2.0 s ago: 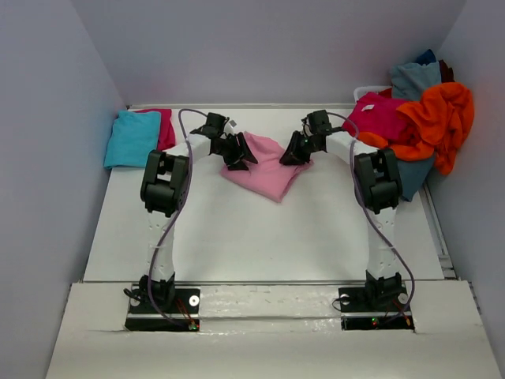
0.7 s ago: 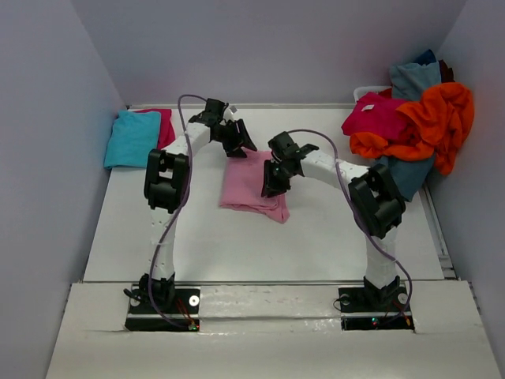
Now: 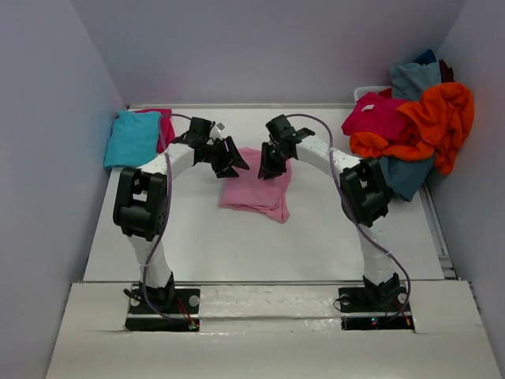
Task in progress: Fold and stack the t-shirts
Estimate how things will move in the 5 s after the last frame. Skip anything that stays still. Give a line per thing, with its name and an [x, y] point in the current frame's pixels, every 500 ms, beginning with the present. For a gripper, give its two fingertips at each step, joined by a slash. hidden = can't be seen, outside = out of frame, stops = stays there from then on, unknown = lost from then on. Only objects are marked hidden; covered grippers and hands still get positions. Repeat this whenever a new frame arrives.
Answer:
pink t-shirt: [256, 183] [257, 183] [262, 182] [264, 182] [264, 182] [265, 182] stops
robot's left gripper: [239, 174]/[249, 167] [240, 192]/[249, 184] [242, 193]/[250, 185] [242, 193]/[250, 185] [242, 193]/[250, 184] [243, 192]/[250, 183] [243, 192]/[251, 184] [243, 192]/[251, 184] [241, 176]/[250, 169] [225, 167]/[236, 161] [222, 175]/[233, 169]
robot's right gripper: [259, 177]/[264, 178] [269, 174]/[273, 176] [280, 172]/[284, 174] [284, 169]/[289, 172] [275, 161]/[279, 163] [271, 196]/[276, 198] [282, 197]/[287, 199] [299, 187]/[311, 195] [295, 193]/[309, 203] [291, 191]/[303, 202] [287, 177]/[300, 188]

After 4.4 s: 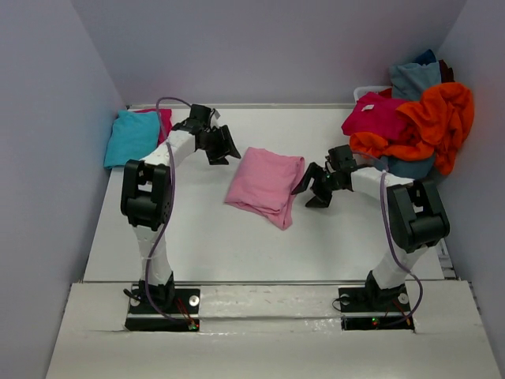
pink t-shirt: [267, 185] [267, 185] [267, 185] [267, 185] [267, 185] [265, 186] [266, 187] [268, 190] [271, 191] [258, 175] [228, 149]
robot's left gripper: [228, 163]/[239, 157] [221, 175]/[232, 169] [231, 175]/[241, 169] [236, 180]/[244, 173] [237, 181]/[245, 173] [238, 181]/[245, 173] [239, 181]/[246, 173] [251, 186]/[258, 179] [261, 191]/[263, 190] [257, 185]/[259, 184] [209, 156]/[211, 156]
robot's right gripper: [292, 193]/[305, 204] [287, 177]/[300, 187] [283, 175]/[295, 186] [275, 166]/[287, 176] [278, 164]/[290, 174] [268, 177]/[279, 187] [269, 179]/[279, 188] [269, 179]/[279, 188] [269, 179]/[279, 188] [272, 177]/[287, 187] [280, 180]/[299, 188]

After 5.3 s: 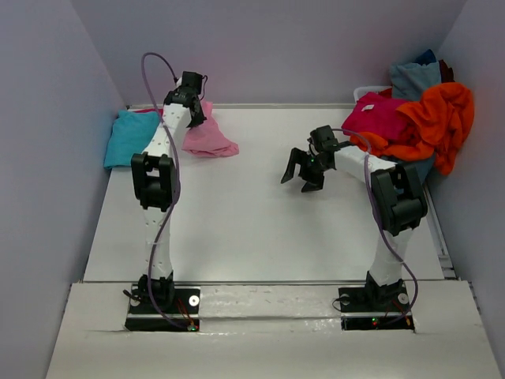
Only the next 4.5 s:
pink t-shirt: [206, 136] [180, 143] [172, 141] [160, 136] [151, 134] [145, 136] [139, 138] [132, 138] stops
robot's left gripper: [192, 126]/[194, 125] [162, 140]/[164, 139] [154, 134]/[156, 133] [145, 123]/[147, 122] [119, 126]/[120, 125] [108, 129]/[113, 124] [104, 132]/[117, 118] [132, 113]/[149, 101] [198, 140]/[216, 133] [212, 161]/[232, 157]
robot's right gripper: [281, 182]/[300, 190] [283, 186]/[301, 193] [281, 187]/[299, 195] [279, 187]/[297, 195] [278, 187]/[296, 195] [275, 186]/[292, 194] [273, 186]/[289, 194] [276, 185]/[294, 192] [294, 170]/[315, 176] [308, 173]/[329, 179]

